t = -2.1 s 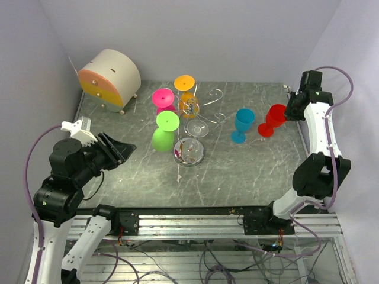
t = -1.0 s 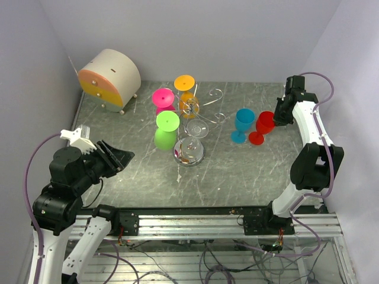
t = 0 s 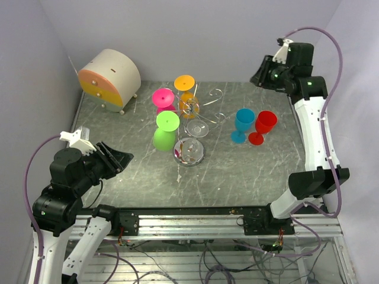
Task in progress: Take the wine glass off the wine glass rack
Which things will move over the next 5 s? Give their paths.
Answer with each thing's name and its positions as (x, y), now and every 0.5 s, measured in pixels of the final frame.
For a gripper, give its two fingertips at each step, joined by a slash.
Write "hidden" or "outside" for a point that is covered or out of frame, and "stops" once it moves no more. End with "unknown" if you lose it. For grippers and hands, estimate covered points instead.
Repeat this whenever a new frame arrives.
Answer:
clear wine glass: (193, 141) (193, 141) (193, 141) (193, 141) (193, 141) (193, 140) (196, 140) (196, 134) (193, 135) (189, 134) (192, 129)
robot's left gripper: (125, 157)/(132, 154) (122, 154)/(128, 151) (123, 152)/(130, 149) (126, 149)/(132, 146) (126, 149)/(132, 146) (126, 149)/(132, 146) (126, 150)/(132, 147) stops
robot's right gripper: (251, 80)/(256, 81) (214, 84)/(218, 84) (226, 109)/(229, 109) (220, 132)/(223, 135) (207, 132)/(210, 135) (202, 130)/(205, 132) (201, 127)/(202, 127) (202, 126)/(202, 126) (199, 126)/(200, 126) (195, 126)/(195, 126) (197, 119)/(197, 120)

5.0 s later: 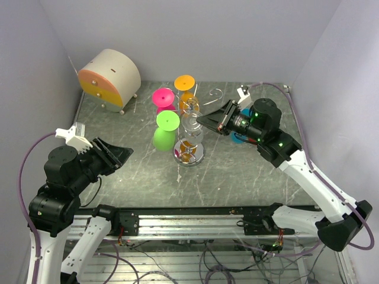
clear wine glass: (192, 128) (210, 123) (231, 124) (241, 92) (238, 65) (215, 69) (188, 85) (178, 91) (170, 97) (170, 106) (166, 113)
robot's left gripper: (126, 152)/(132, 149) (126, 151)/(132, 148) (131, 143)/(136, 140) (137, 134)/(141, 130) (151, 121)/(153, 115) (151, 117)/(153, 112) (150, 124)/(150, 117) (151, 132)/(150, 122) (153, 136)/(152, 126) (154, 135)/(154, 135) (153, 138)/(153, 138)
robot's right gripper: (198, 119)/(198, 119) (214, 118)/(214, 119) (234, 118)/(234, 118) (233, 95)/(234, 94) (228, 78)/(229, 77) (189, 98)/(190, 97) (175, 126)/(176, 125) (166, 131)/(167, 130) (155, 139)/(156, 138) (158, 143)/(159, 142) (195, 141)/(202, 132)

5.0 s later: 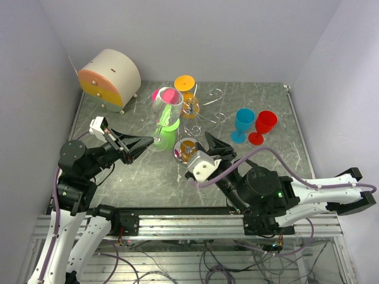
clear wine glass: (166, 113) (160, 127) (159, 133) (160, 137) (160, 136) (192, 113) (249, 69) (259, 70) (298, 107) (286, 123) (284, 125)
robot's left gripper: (152, 138)/(152, 138) (141, 143)/(141, 143) (130, 149)/(130, 149) (129, 144)/(129, 144) (128, 143)/(128, 143) (126, 141)/(130, 140) (127, 138)/(133, 136) (129, 138)/(134, 136) (126, 142)/(132, 140) (126, 146)/(132, 144) (127, 150)/(133, 148)
robot's right gripper: (197, 141)/(205, 132) (212, 117)/(223, 109) (213, 73)/(214, 72) (192, 126)/(196, 117) (178, 129)/(181, 123) (188, 117)/(188, 116) (287, 71)/(289, 71) (266, 47)/(267, 46) (309, 105)/(311, 105) (296, 124)/(297, 124) (294, 125)/(295, 126)

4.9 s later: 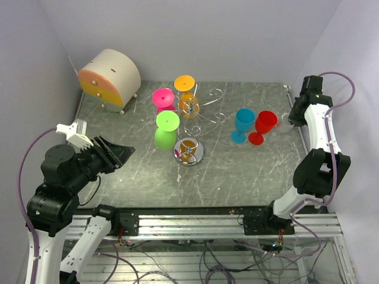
robot's left gripper: (127, 150)/(133, 147) (127, 151)/(133, 148) (124, 154)/(131, 150) (121, 147)/(127, 143) (145, 122)/(150, 116) (155, 116)/(159, 111) (153, 121)/(157, 117) (155, 128)/(159, 124) (158, 125)/(161, 121) (161, 124)/(163, 123) (164, 122)/(164, 122)
robot's right gripper: (294, 125)/(295, 125) (294, 127)/(296, 128) (290, 123)/(298, 126) (284, 99)/(292, 102) (259, 95)/(262, 95) (257, 102)/(259, 102) stops

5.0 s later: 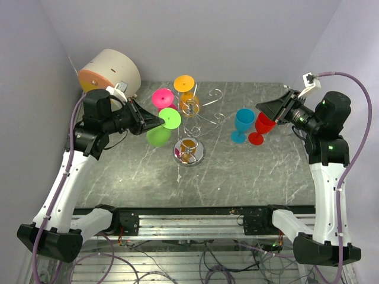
green wine glass: (163, 128) (165, 124) (159, 122) (160, 120) (163, 118) (167, 122) (171, 126) (172, 129) (169, 130) (176, 108) (175, 104)
robot's left gripper: (164, 122)/(164, 122) (162, 119)/(162, 119) (156, 117)/(156, 117) (156, 114)/(156, 114) (161, 112)/(161, 112) (164, 116)/(164, 116) (166, 120)/(166, 120) (167, 122)/(167, 122) (158, 125)/(158, 125) (150, 112)/(150, 112) (138, 117)/(138, 117)
robot's right gripper: (257, 105)/(260, 105) (257, 106)/(260, 106) (258, 106)/(260, 106) (258, 106)/(260, 106) (258, 106)/(260, 106) (258, 105)/(260, 105) (258, 105)/(260, 106) (258, 104)/(260, 104) (254, 102)/(256, 102) (238, 112)/(235, 105) (222, 108)/(214, 98)

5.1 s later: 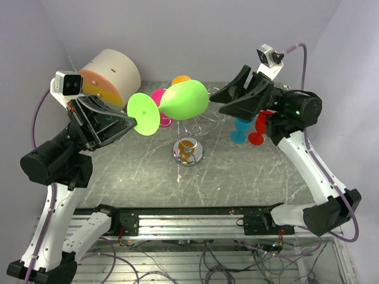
green wine glass: (174, 104) (178, 107) (189, 106) (226, 117) (262, 131) (257, 137) (253, 144) (248, 147) (246, 145) stops
robot's left gripper: (137, 118)/(137, 118) (136, 121)/(136, 121) (146, 117)/(142, 118) (126, 125)/(129, 123) (125, 133)/(130, 130) (125, 139)/(131, 136) (124, 140)/(129, 138) (123, 143)/(128, 140) (123, 144)/(129, 141) (127, 117)/(137, 112) (140, 104)/(144, 98)
robot's right gripper: (219, 108)/(211, 97) (202, 115)/(194, 106) (212, 116)/(211, 115) (283, 96)/(284, 96) (259, 136)/(260, 136) (247, 143)/(248, 143) (242, 145)/(243, 145) (241, 147)/(242, 146) (239, 135)/(245, 134) (248, 120)/(254, 120) (249, 122)/(255, 122)

